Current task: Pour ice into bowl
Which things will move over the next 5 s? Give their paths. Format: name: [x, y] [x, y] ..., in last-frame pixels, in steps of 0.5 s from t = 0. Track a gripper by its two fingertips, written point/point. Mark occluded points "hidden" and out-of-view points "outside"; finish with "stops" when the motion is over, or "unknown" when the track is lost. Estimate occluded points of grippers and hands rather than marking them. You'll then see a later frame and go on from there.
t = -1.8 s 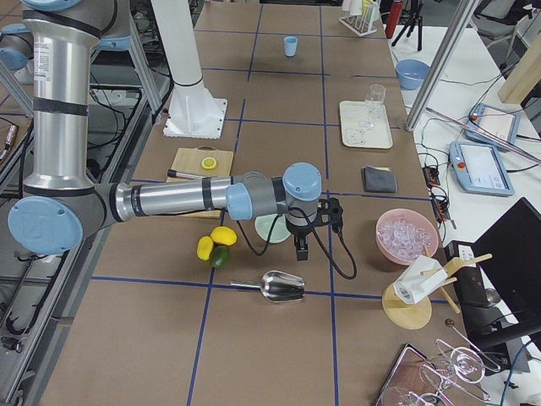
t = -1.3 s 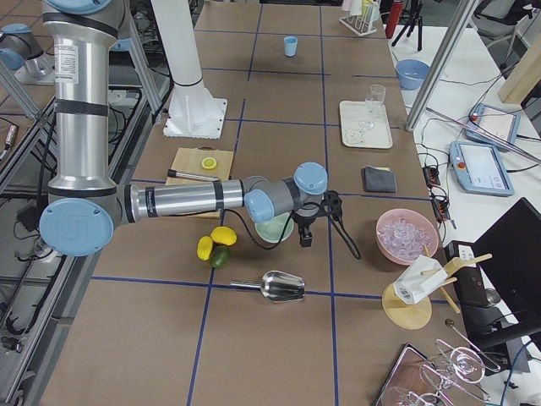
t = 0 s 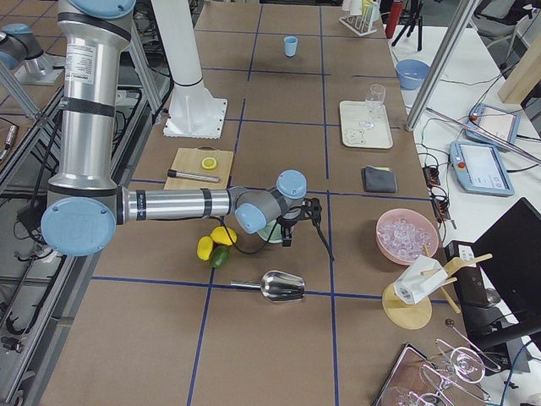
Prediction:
light green bowl: [273, 228] [281, 212] [286, 186] [287, 141] [288, 107] [291, 95] [292, 92] [291, 95] stops
robot's left gripper: outside outside outside outside outside/[307, 0] [313, 5]/[305, 8] [316, 10]/[308, 14] [316, 7]/[311, 14] [309, 5]/[306, 12] [299, 12]/[299, 17] [291, 21]/[291, 27]
robot's right gripper: [277, 228]/[278, 247] [278, 234]/[278, 236] [288, 200]/[288, 202] [295, 154]/[295, 155] [284, 107]/[284, 108] [283, 99]/[282, 99] [284, 102]/[283, 103] [286, 97]/[280, 106] [296, 95]/[286, 111] [308, 97]/[298, 114] [313, 97]/[303, 114]

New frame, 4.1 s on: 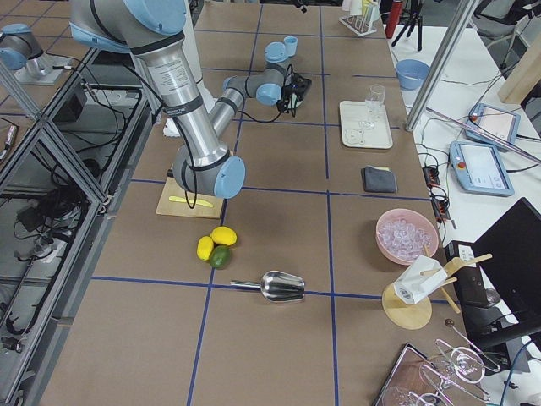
robot's left gripper: [308, 5]/[305, 12] [298, 14]/[298, 19] [289, 23]/[289, 30] [283, 35]/[282, 41] [284, 41]/[283, 49] [285, 44]/[284, 52] [288, 43]/[287, 51] [293, 43]/[293, 52] [295, 44]/[295, 53] stops
robot's right gripper: [298, 96]/[288, 112] [310, 97]/[300, 114] [314, 97]/[303, 114] stops

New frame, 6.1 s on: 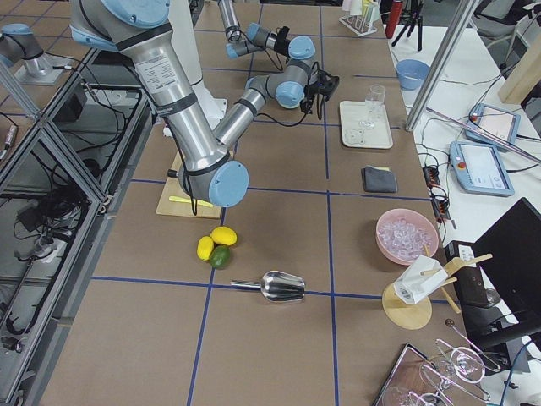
light blue cup: hidden hidden hidden hidden hidden hidden hidden [290, 65] [291, 52] [291, 48] [291, 45]
robot's left gripper: [313, 54]/[308, 64] [310, 60]/[304, 72] [310, 65]/[303, 76] [309, 69]/[303, 77] [305, 73]/[300, 79] [302, 72]/[298, 77] [301, 69]/[298, 74] [302, 62]/[296, 73] [299, 55]/[293, 66] [298, 43]/[296, 50] [298, 39]/[297, 47]
robot's right gripper: [321, 94]/[311, 112] [324, 93]/[313, 111] [325, 95]/[314, 113] [325, 96]/[314, 114] [325, 99]/[314, 117] [325, 111]/[313, 128] [325, 117]/[312, 134] [325, 115]/[312, 132] [325, 112]/[313, 129] [326, 108]/[314, 126] [325, 105]/[314, 123]

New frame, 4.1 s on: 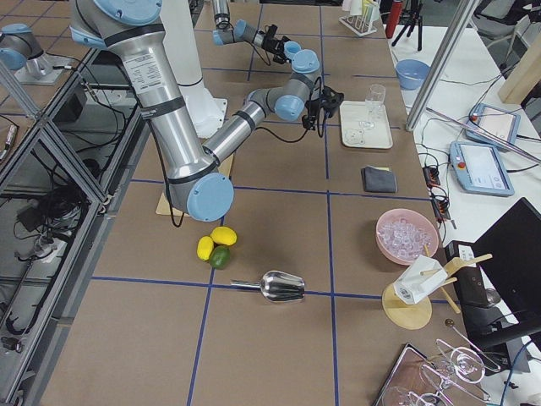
robot's left gripper: [298, 54]/[294, 64] [298, 41]/[296, 49] [298, 40]/[297, 48] [296, 44]/[295, 52] [296, 45]/[295, 53] [295, 48]/[294, 55] [294, 47]/[292, 55] [293, 45]/[291, 54] [288, 42]/[285, 51] [278, 36]/[272, 44] [273, 29]/[263, 38]

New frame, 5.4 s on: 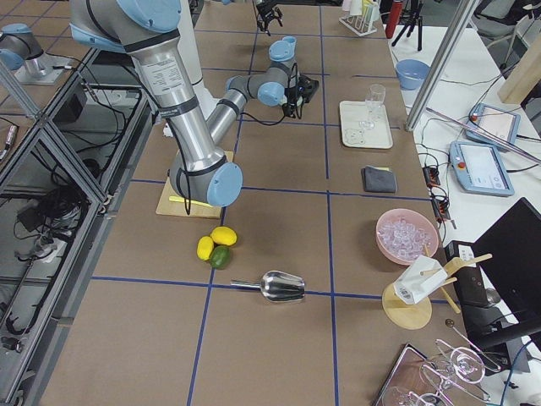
light green bowl: [291, 98] [291, 98] [291, 98] [291, 98] [294, 95] [297, 91] [304, 102] [298, 137] [290, 178] [282, 208] [279, 209]
robot's left gripper: [280, 27]/[269, 36] [301, 24]/[291, 34] [321, 15]/[311, 25] [322, 15]/[312, 24] stops
robot's right gripper: [306, 101]/[295, 118] [294, 95]/[284, 110] [293, 97]/[284, 110] [290, 101]/[283, 111] [288, 107]/[286, 110] [289, 101]/[288, 102] [295, 112]/[295, 113] [296, 155]/[296, 156] [288, 204]/[288, 205] [282, 218]/[282, 219] [280, 217]/[280, 219]

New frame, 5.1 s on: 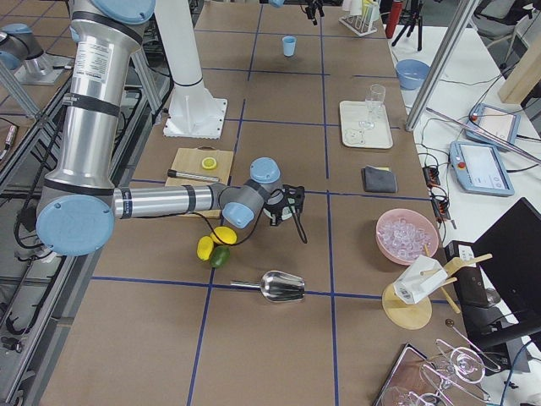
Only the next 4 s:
robot's left gripper: [322, 17]/[316, 25] [322, 17]/[315, 25] [320, 12]/[314, 19] outside/[311, 5] outside outside/[302, 2] stops
robot's right gripper: [280, 217]/[280, 219] [283, 209]/[281, 224] [295, 209]/[291, 234] [304, 225]/[305, 251] [303, 222]/[305, 249] [302, 220]/[304, 247] [300, 221]/[302, 248] [300, 222]/[302, 249] [300, 229]/[302, 256]

